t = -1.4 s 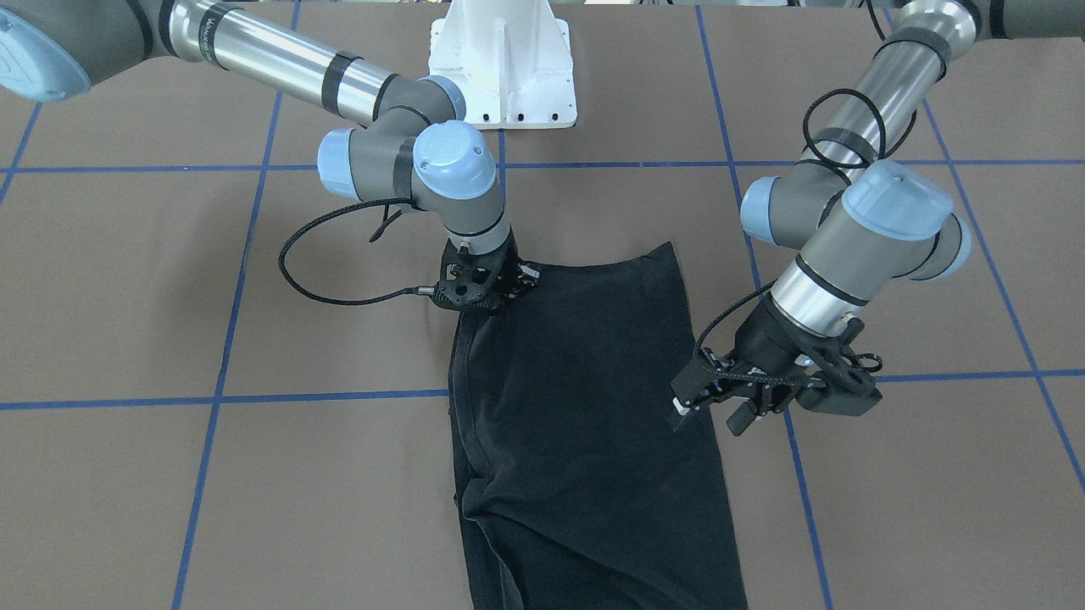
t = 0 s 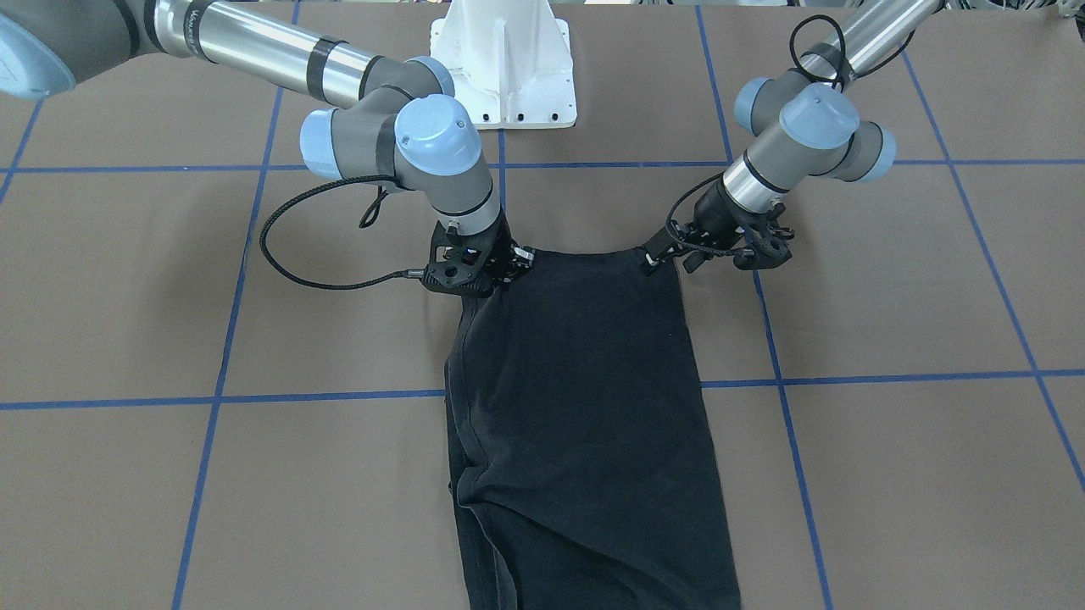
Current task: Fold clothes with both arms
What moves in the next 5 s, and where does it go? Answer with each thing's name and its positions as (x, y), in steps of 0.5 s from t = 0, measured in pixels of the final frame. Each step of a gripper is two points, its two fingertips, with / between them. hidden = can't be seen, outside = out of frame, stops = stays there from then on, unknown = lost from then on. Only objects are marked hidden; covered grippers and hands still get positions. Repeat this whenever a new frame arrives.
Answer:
black garment: (587, 441) (584, 439) (581, 437) (567, 407) (541, 346) (515, 286) (510, 310) (507, 338) (506, 357) (509, 363) (512, 369)
robot's left gripper: (684, 272)/(644, 274) (666, 262)/(632, 264) (642, 256)/(640, 256) (623, 245)/(622, 246) (605, 197)/(604, 197) (604, 113)/(603, 113) (593, 144)/(592, 144) (594, 254)/(593, 254) (636, 348)/(634, 348) (639, 397)/(638, 397) (645, 397)/(620, 403)
robot's right gripper: (505, 283)/(503, 283) (504, 285)/(502, 284) (501, 284)/(499, 284) (460, 254)/(457, 254) (449, 177)/(446, 177) (454, 145)/(452, 145) (437, 179)/(435, 179) (441, 249)/(439, 249) (440, 330)/(437, 329) (435, 358)/(432, 357) (449, 369)/(419, 361)

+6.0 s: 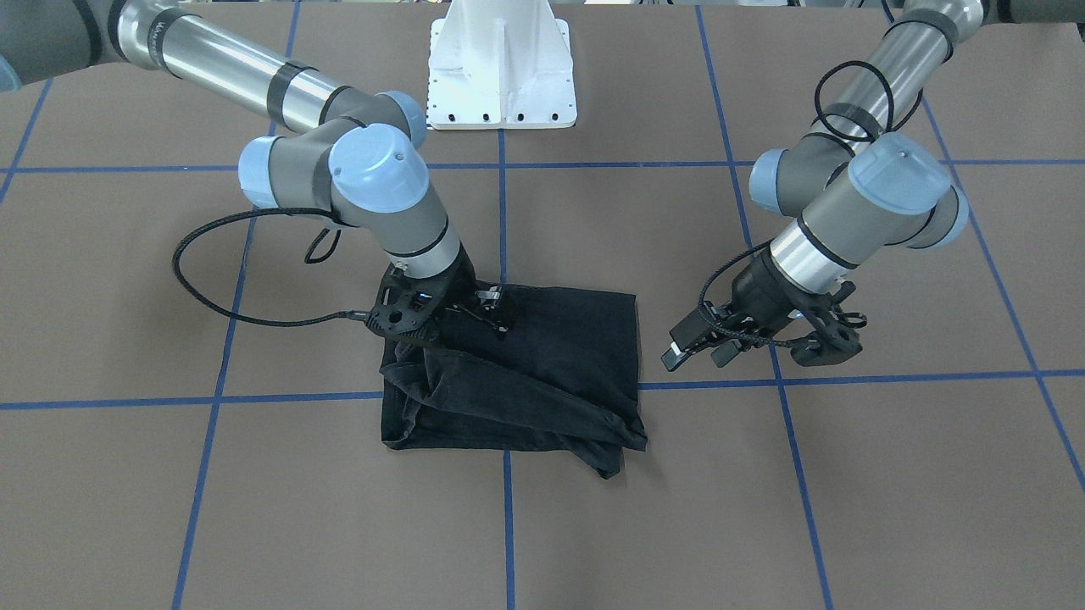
robot's left gripper: (709, 365)/(663, 367) (747, 346)/(703, 346) (757, 337)/(714, 336) (758, 337)/(715, 336) (758, 336)/(715, 334) (761, 336)/(718, 334) (815, 339)/(770, 333) (901, 332)/(850, 323) (1034, 347)/(967, 335) outside outside
robot's right gripper: (501, 333)/(444, 321) (523, 319)/(463, 312) (525, 334)/(471, 331) (488, 358)/(483, 357) (454, 418)/(454, 418) (382, 488)/(382, 488) (319, 469)/(301, 470) (215, 386)/(132, 395) (55, 338)/outside outside outside

